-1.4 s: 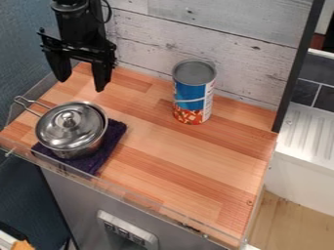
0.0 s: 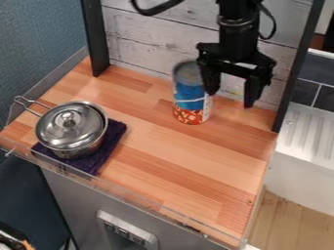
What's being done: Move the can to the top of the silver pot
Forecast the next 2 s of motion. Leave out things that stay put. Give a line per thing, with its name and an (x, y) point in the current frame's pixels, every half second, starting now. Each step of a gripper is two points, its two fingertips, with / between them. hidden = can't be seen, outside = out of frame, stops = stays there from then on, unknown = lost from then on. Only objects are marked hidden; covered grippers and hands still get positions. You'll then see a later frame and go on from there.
blue alphabet soup can: (193, 92) (179, 89) (166, 87) (145, 86) (118, 87)
black robot gripper: (211, 94)/(248, 107) (203, 89)/(237, 99) (194, 83)/(227, 91) (171, 75)/(203, 82) (139, 66)/(171, 72)

